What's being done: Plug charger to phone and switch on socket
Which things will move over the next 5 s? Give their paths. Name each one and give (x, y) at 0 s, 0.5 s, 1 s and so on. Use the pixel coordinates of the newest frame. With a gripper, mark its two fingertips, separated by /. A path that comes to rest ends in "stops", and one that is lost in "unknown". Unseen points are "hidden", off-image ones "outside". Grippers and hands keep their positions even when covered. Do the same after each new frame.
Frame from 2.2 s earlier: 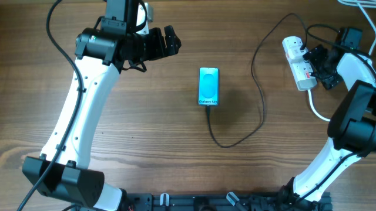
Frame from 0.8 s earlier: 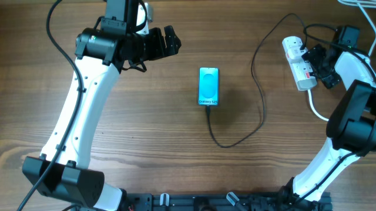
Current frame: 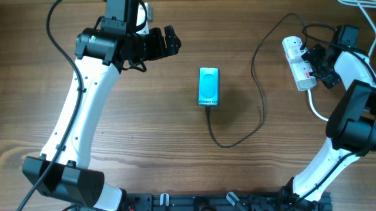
robot's right gripper: (307, 59)/(325, 79) (307, 59)/(325, 78) (307, 59)/(325, 78) (305, 60)/(323, 79) (299, 54)/(317, 75) (308, 50)/(327, 74) (320, 49)/(343, 75) (294, 97)/(320, 117) (293, 108)/(318, 129) (293, 108)/(318, 129) (295, 108)/(321, 127)

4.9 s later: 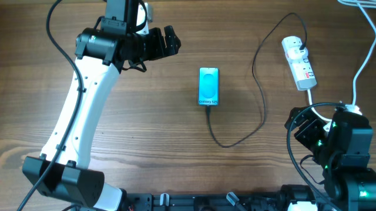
robot's right gripper: (293, 110)/(319, 131) (289, 110)/(325, 114) (279, 115)/(315, 112) (264, 113)/(296, 105) (267, 109)/(299, 102) (266, 109)/(297, 104) (267, 110)/(300, 105) stops

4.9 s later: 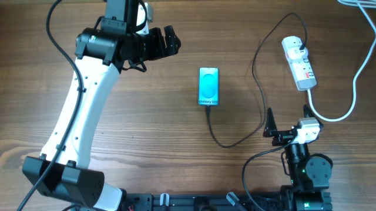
robot's left gripper: (151, 52)/(179, 44) (151, 52)/(179, 44) (144, 62)/(174, 54) (133, 78)/(163, 71) (111, 105)/(140, 97) (105, 120)/(136, 119) (105, 117)/(136, 117) (100, 114)/(131, 114) (95, 109)/(126, 108) (90, 109)/(121, 105) (91, 114)/(122, 110)

